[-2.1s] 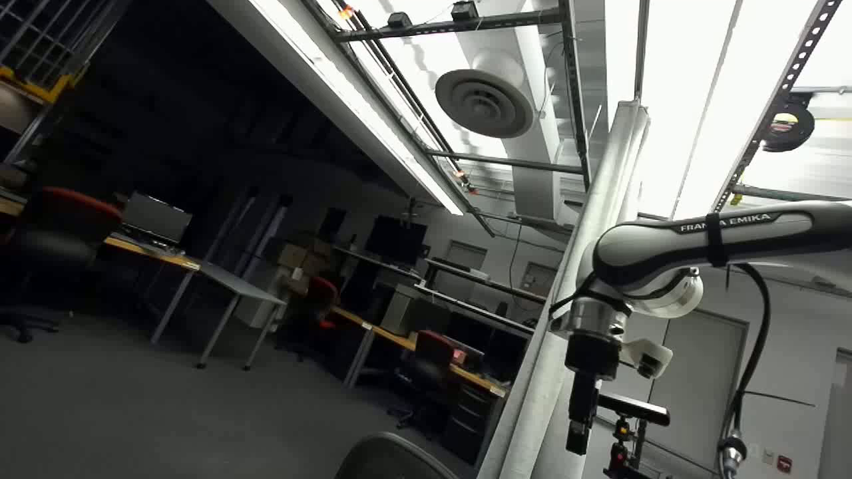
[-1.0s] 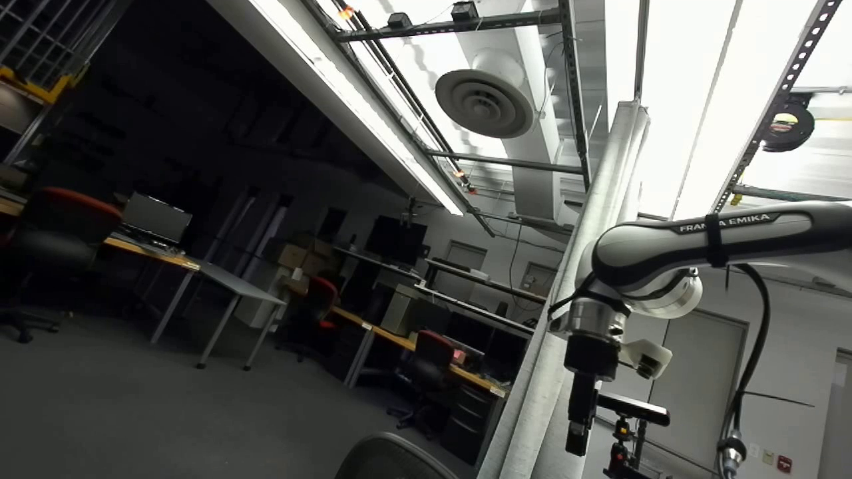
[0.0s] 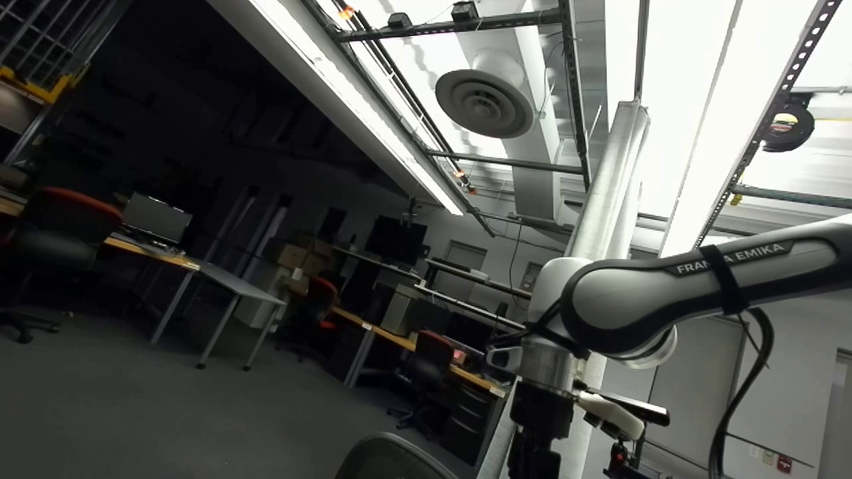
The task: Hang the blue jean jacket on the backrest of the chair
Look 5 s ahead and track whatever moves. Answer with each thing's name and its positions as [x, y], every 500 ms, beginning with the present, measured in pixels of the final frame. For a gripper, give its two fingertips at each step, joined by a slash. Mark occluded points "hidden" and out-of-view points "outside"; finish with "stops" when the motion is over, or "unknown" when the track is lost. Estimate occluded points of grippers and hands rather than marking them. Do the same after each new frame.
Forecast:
gripper: outside outside outside outside outside outside outside outside outside outside [340, 465]/[338, 465]

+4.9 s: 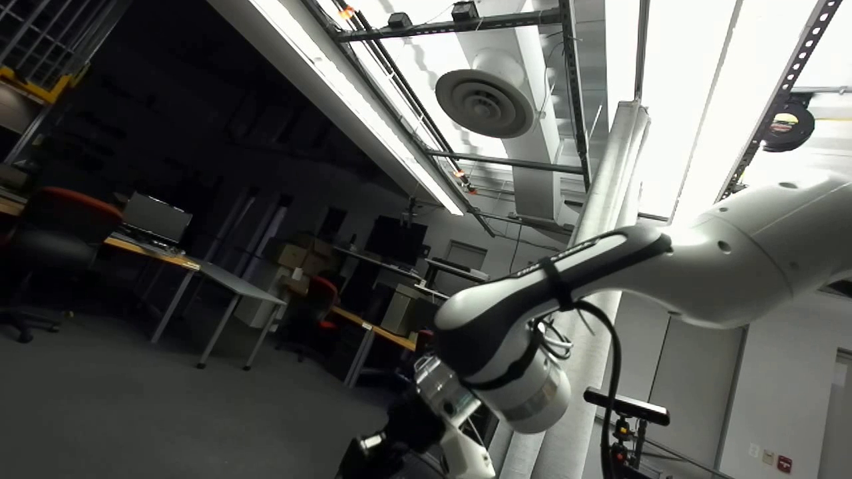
blue jean jacket: hidden hidden [365, 391] [405, 373] [441, 366] [479, 377] [486, 396] [476, 414] [476, 422] [484, 419] [454, 454]
gripper: outside [379, 364]/[378, 363] [438, 270]/[437, 269] [477, 226]/[476, 224] [513, 220]/[512, 218] [554, 235]/[553, 233] [537, 305]/[536, 303] [514, 339]/[513, 337] [542, 308]/[541, 307] [557, 307]/[556, 306] [547, 322]/[541, 315]

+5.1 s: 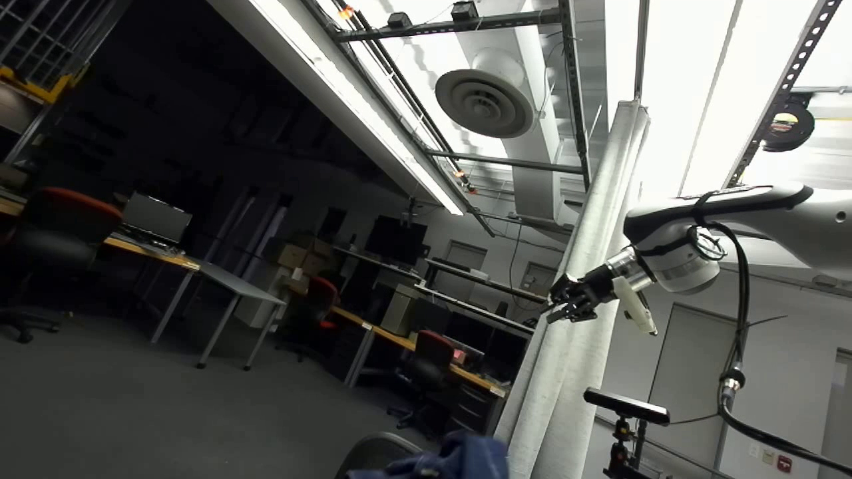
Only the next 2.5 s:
gripper: [548, 321]/[541, 312] [555, 316]/[538, 296] [530, 305]/[514, 284] [496, 333]/[486, 317] [489, 395]/[483, 394] [491, 400]/[486, 401]

